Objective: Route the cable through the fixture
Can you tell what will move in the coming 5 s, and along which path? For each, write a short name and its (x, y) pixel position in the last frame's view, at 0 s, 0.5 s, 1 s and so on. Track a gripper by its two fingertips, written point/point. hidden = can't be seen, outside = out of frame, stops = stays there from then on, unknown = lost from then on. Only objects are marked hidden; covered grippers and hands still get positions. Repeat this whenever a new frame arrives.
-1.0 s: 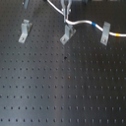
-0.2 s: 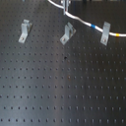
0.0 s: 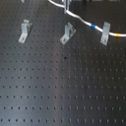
white cable with colored bands: (86, 23) (87, 20) (86, 20) (86, 26) (83, 29) (81, 30) (80, 30) (80, 31) (80, 31) stops
robot gripper: (65, 13)/(68, 12) (70, 14)/(72, 13) (75, 17)/(77, 16) (67, 23)/(69, 21) (63, 23)/(65, 22) (61, 22)/(63, 21) (60, 21)/(62, 21) (60, 21)/(62, 21) (62, 22)/(64, 22) (63, 23)/(65, 23) (65, 24)/(67, 24)

